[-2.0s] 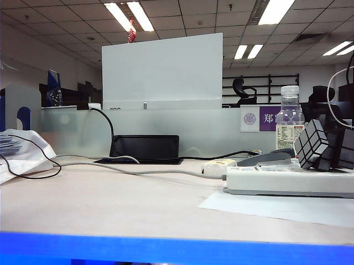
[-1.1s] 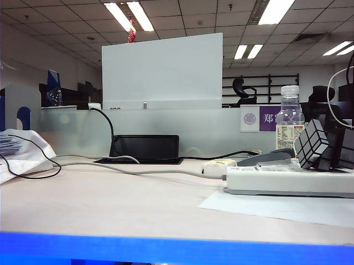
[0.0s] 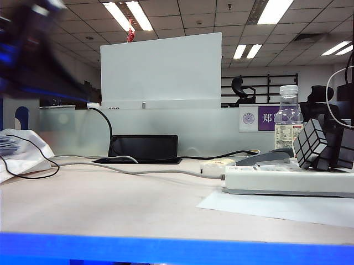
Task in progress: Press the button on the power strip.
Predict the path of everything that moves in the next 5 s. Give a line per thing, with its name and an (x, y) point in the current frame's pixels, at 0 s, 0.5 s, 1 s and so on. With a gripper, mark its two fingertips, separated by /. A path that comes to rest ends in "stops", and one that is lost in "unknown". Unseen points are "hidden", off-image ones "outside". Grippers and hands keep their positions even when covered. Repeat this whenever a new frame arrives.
robot's left gripper: (89, 96)/(89, 96) (195, 103)/(195, 103) (250, 132)/(250, 132) (249, 148)/(249, 148) (250, 168)/(250, 168) (258, 159)/(258, 159) (255, 169)/(255, 169) (254, 174)/(254, 174) (255, 174)/(255, 174) (259, 138)/(259, 138) (257, 142)/(257, 142)

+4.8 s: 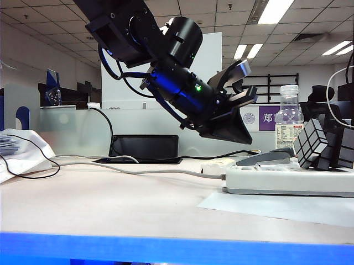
robot's left gripper: (258, 143)/(258, 143) (256, 105)/(256, 105) (235, 80)/(235, 80) (181, 53)/(181, 53) (89, 25)/(89, 25) (15, 27)/(15, 27) outside outside outside outside outside

